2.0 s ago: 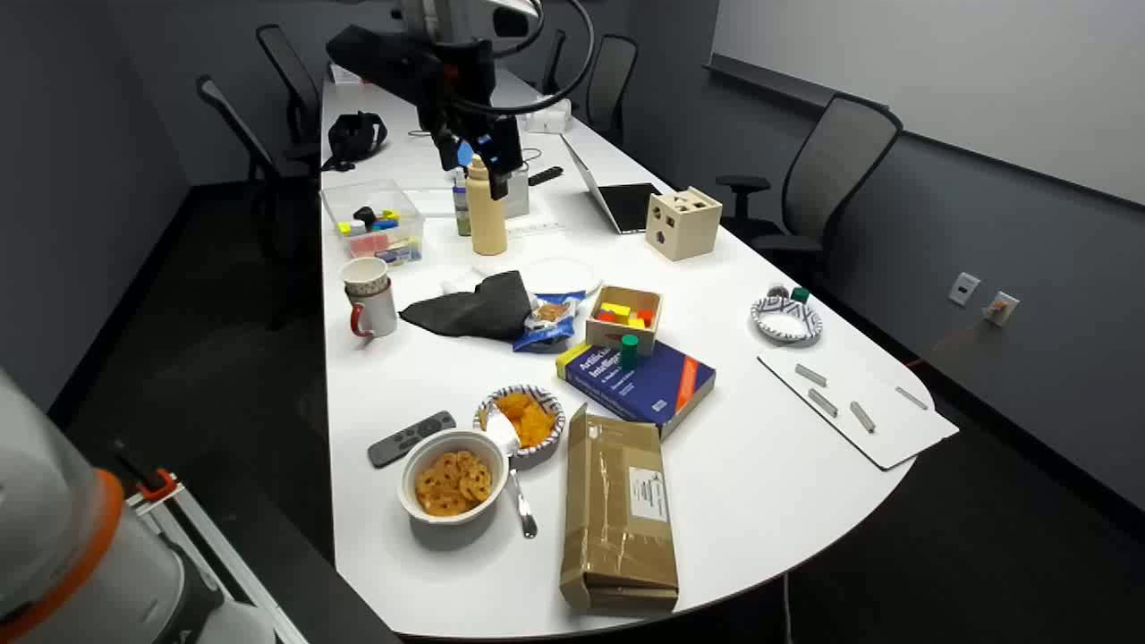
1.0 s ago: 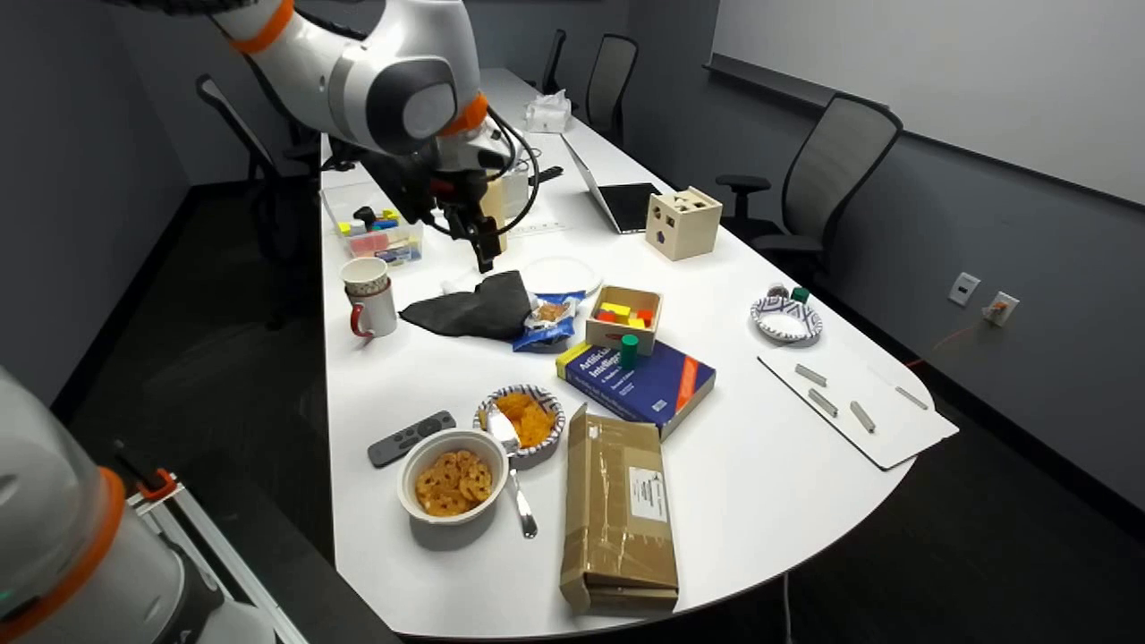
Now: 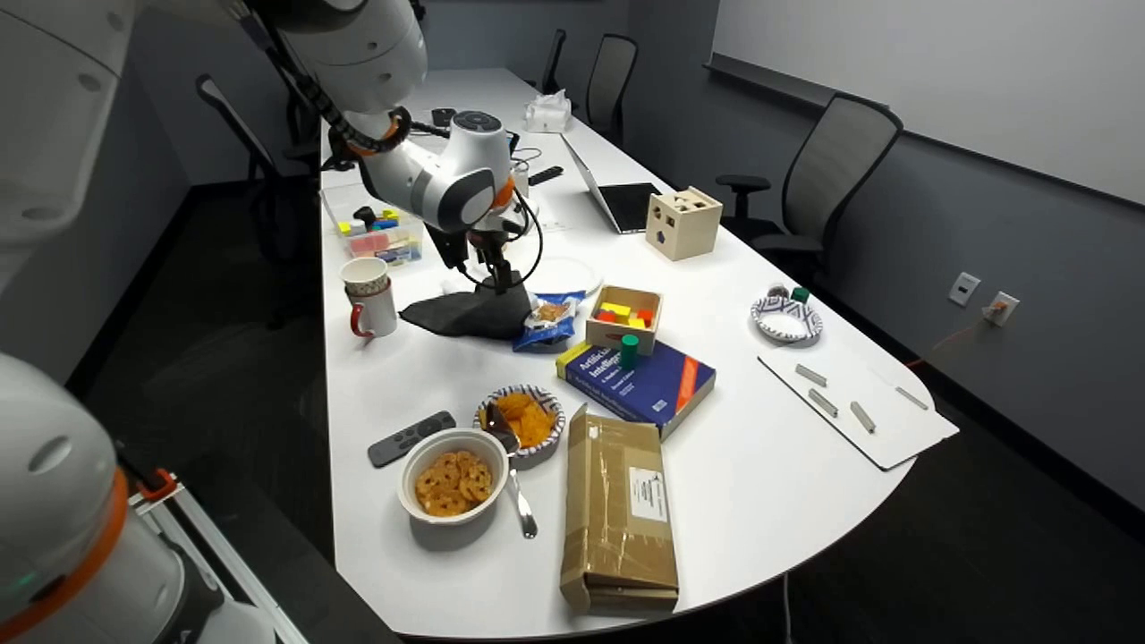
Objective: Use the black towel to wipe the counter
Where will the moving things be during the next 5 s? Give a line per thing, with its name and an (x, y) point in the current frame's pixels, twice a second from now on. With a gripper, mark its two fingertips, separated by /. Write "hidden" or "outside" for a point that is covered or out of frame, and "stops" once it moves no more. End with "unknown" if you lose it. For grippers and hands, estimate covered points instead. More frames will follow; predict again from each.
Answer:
black towel: (474, 310) (474, 310) (474, 311) (473, 314) (463, 327) (452, 341) (452, 344) (470, 324) (488, 295) (476, 300) (443, 338)
gripper: (501, 293)/(484, 264) (500, 316)/(484, 289) (498, 329)/(483, 306) (495, 323)/(489, 315) (491, 312)/(489, 310) (474, 326)/(473, 324) (470, 361)/(468, 359) (492, 327)/(491, 325) (496, 292)/(495, 289) (479, 291)/(478, 288) (448, 333)/(447, 331)

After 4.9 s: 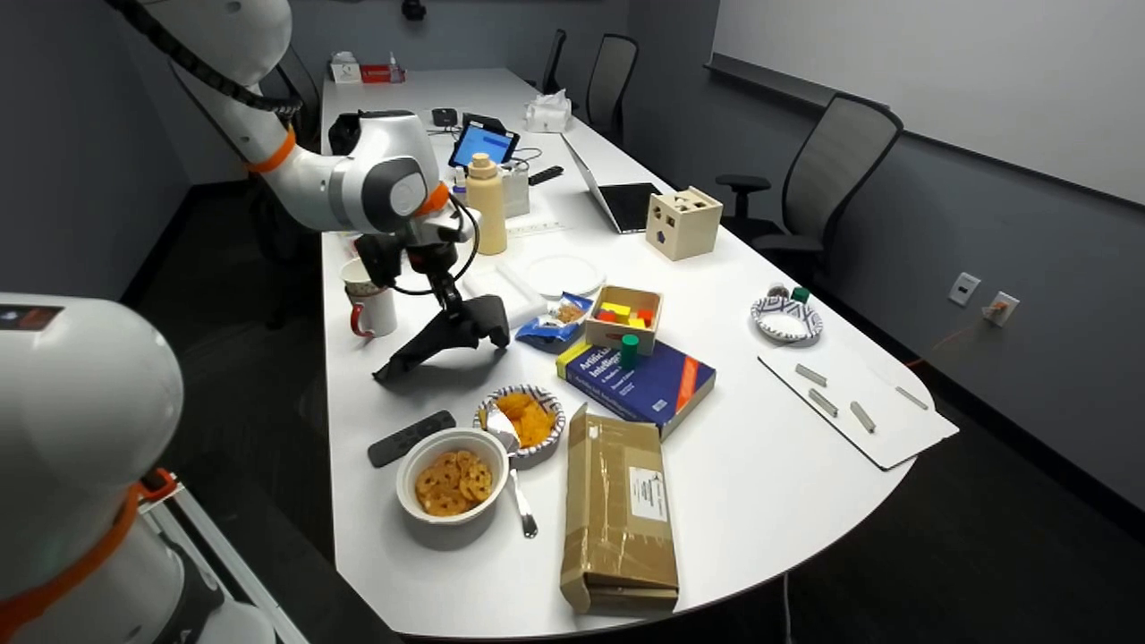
black towel: (447, 334) (430, 347) (412, 359) (410, 369) (443, 366) (464, 352) (456, 343) (439, 355) (460, 364) (477, 356) (464, 353)
gripper: (455, 324)/(454, 322) (435, 366)/(434, 364) (423, 371)/(422, 368) (402, 376)/(401, 373) (454, 375)/(453, 373) (469, 351)/(469, 348) (446, 349)/(445, 346) (416, 364)/(415, 362) (456, 379)/(455, 377) (475, 366)/(475, 364) (448, 358)/(448, 356)

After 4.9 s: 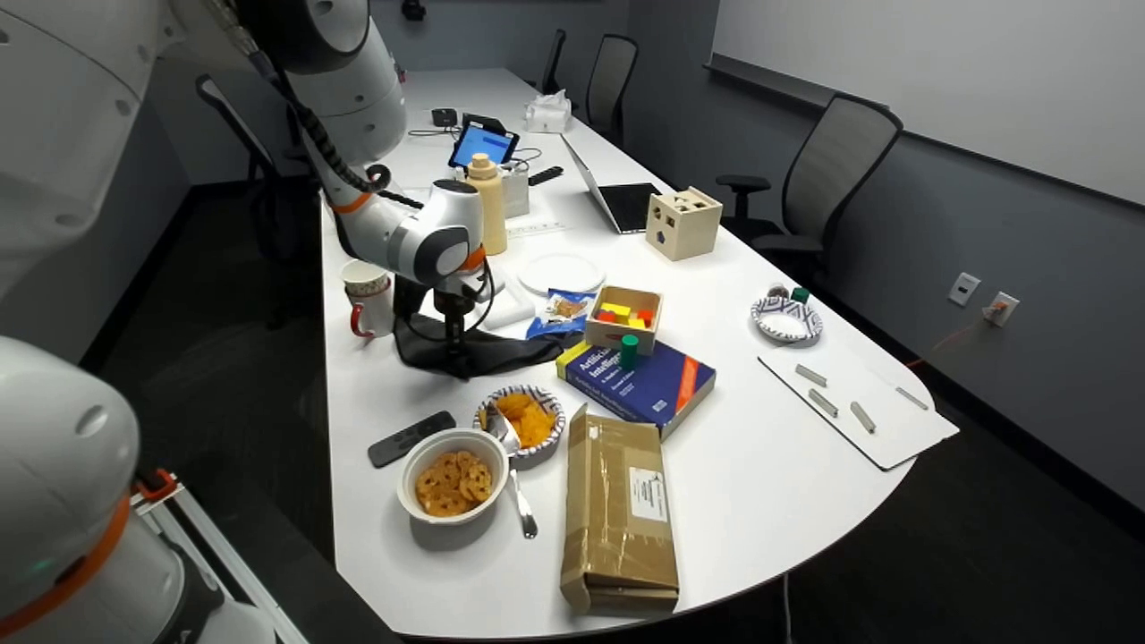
black towel: (467, 351) (455, 360) (469, 363) (470, 356) (451, 351) (438, 358) (451, 362) (464, 354) (460, 348) (455, 325) (459, 290)
gripper: (455, 358)/(455, 355) (436, 370)/(436, 367) (472, 381)/(472, 378) (470, 366)/(470, 364) (437, 357)/(436, 354) (414, 372)/(413, 369) (448, 379)/(448, 377) (462, 361)/(462, 359) (439, 358)/(439, 356) (447, 330)/(447, 328) (454, 260)/(454, 257)

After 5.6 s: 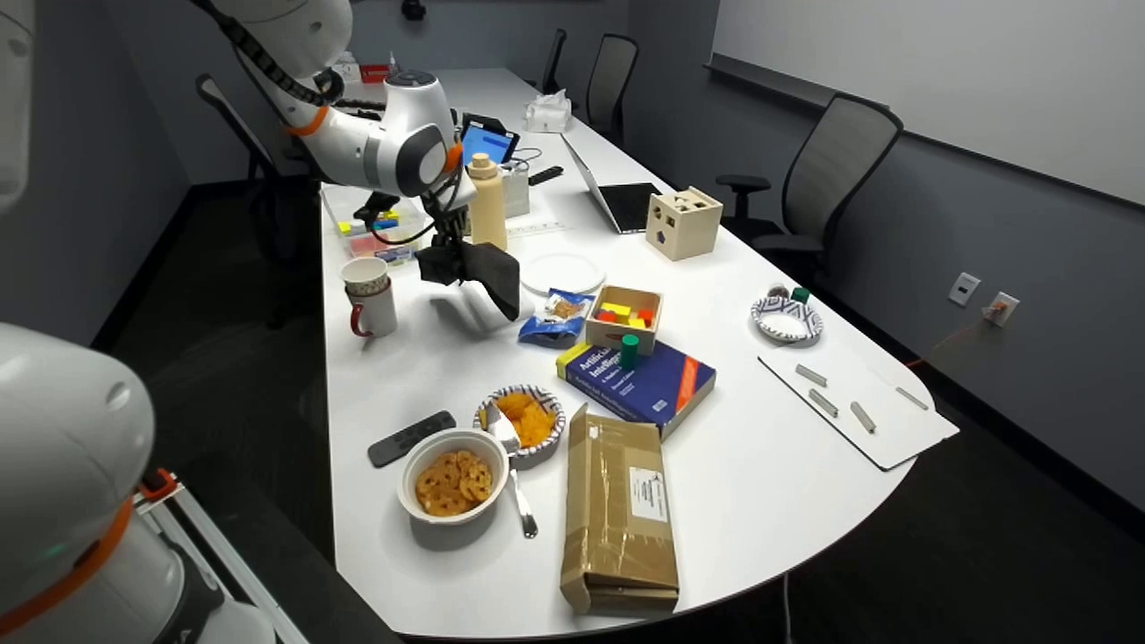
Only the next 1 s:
black towel: (474, 274) (489, 277) (490, 291)
gripper: (459, 256)/(460, 253) (476, 252)/(477, 250) (480, 262)/(489, 248)

